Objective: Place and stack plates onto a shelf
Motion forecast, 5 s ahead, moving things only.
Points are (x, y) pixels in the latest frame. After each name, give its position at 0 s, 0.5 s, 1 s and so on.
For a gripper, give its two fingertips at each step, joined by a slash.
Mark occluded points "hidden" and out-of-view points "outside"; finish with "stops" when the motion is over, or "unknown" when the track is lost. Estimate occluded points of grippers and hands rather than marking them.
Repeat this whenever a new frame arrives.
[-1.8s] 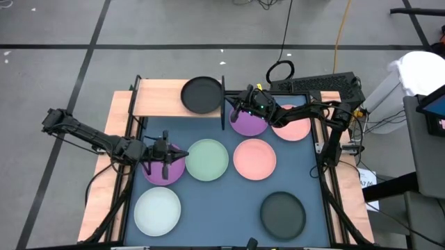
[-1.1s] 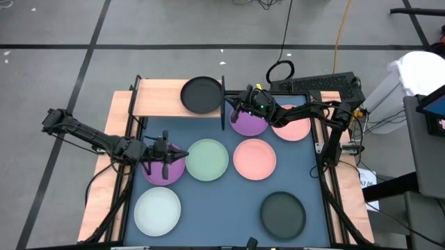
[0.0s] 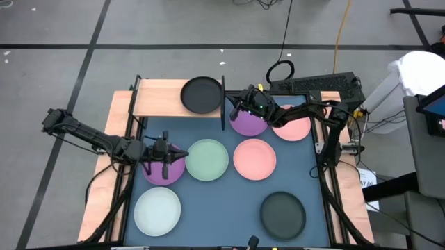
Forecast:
purple plate: (163, 164) (163, 164) (163, 164) (163, 164) (163, 164) (162, 164) (161, 163) (161, 163) (162, 161) (166, 158) (171, 152)
robot's left gripper: (188, 154)/(188, 154) (188, 154)/(188, 154) (187, 156)/(187, 156) (182, 166)/(182, 166) (175, 179)/(175, 185) (177, 175)/(180, 182) (179, 175)/(182, 182) (175, 173)/(179, 179) (174, 176)/(175, 178) (173, 177)/(173, 177) (180, 173)/(180, 174)
robot's right gripper: (226, 95)/(226, 95) (222, 96)/(222, 96) (232, 98)/(232, 98) (250, 133)/(250, 133) (257, 136)/(257, 136) stops

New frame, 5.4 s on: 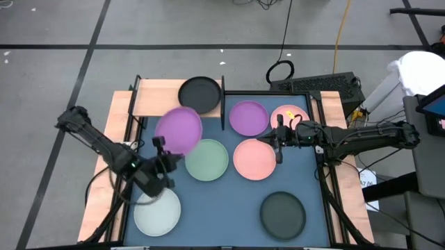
purple plate: (179, 131) (170, 110) (161, 88) (158, 93) (154, 92) (153, 97) (154, 97) (154, 97) (155, 97) stops
robot's left gripper: (183, 153)/(183, 154) (170, 108)/(170, 108) (171, 106)/(171, 106) (169, 108)/(170, 108) (166, 105)/(167, 106) (168, 105)/(169, 106) (168, 103)/(170, 104) (167, 107)/(171, 110) (167, 106)/(173, 111) (172, 107)/(173, 108) (174, 106)/(175, 107)

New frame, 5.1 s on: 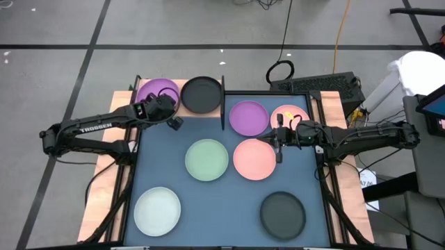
robot's left gripper: (174, 106)/(175, 107) (173, 106)/(175, 108) (170, 103)/(177, 108) (180, 114)/(185, 121) (181, 123)/(186, 131) (180, 123)/(184, 131) (179, 124)/(184, 132) (181, 127)/(185, 135) (181, 129)/(186, 137) stops
robot's right gripper: (257, 137)/(257, 137) (257, 137)/(257, 137) (257, 134)/(257, 134) (252, 115)/(252, 115) (229, 100)/(229, 100) (224, 96)/(224, 96) (230, 97)/(230, 97) (248, 124)/(248, 124) (257, 144)/(258, 143) (264, 176)/(264, 168) (266, 178)/(265, 171)

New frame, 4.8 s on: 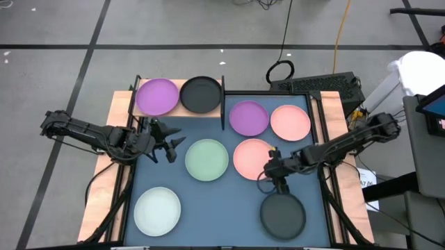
pink plate: (254, 159) (258, 157) (259, 153) (253, 146) (247, 138) (230, 119) (210, 93) (198, 74) (195, 70) (198, 78) (200, 87)
robot's left gripper: (182, 130)/(186, 138) (186, 137)/(190, 145) (192, 153)/(193, 162) (191, 168)/(190, 177) stops
robot's right gripper: (266, 181)/(265, 173) (266, 177)/(265, 173) (267, 175)/(267, 174) (265, 174)/(265, 174) (255, 167)/(255, 167) (235, 142)/(235, 142) (213, 118)/(213, 117) (201, 98)/(201, 98) (199, 92)/(199, 92) (201, 102)/(201, 102) (205, 106)/(205, 106)

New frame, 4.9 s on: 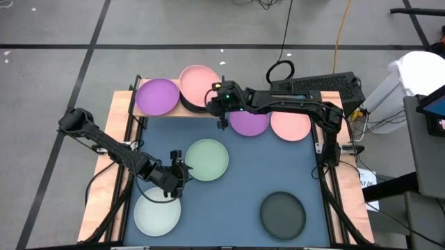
robot's left gripper: (192, 169)/(192, 178) (192, 169)/(192, 178) (192, 169)/(192, 178) (193, 170)/(193, 179) (194, 175)/(193, 185) (197, 178)/(196, 185) stops
robot's right gripper: (205, 106)/(205, 106) (206, 108)/(205, 106) (205, 109)/(205, 106) (212, 116)/(212, 113) (238, 148)/(238, 145) (249, 159)/(249, 156) (251, 165)/(250, 162) stops

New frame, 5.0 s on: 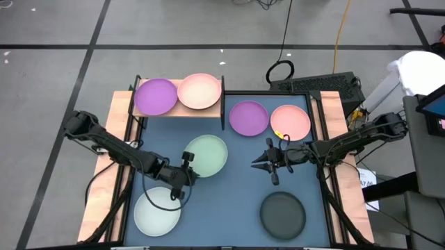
light green plate: (205, 156) (207, 152) (207, 138) (192, 121) (177, 105) (162, 89) (157, 92) (153, 93) stops
robot's left gripper: (199, 176)/(199, 177) (199, 173)/(199, 173) (201, 160)/(201, 161) (198, 144)/(198, 145) (186, 122)/(186, 123) (172, 108)/(173, 109) (166, 108)/(166, 108) (163, 111)/(163, 111) (166, 109)/(167, 110) (166, 107)/(169, 111) (172, 114)/(175, 119)

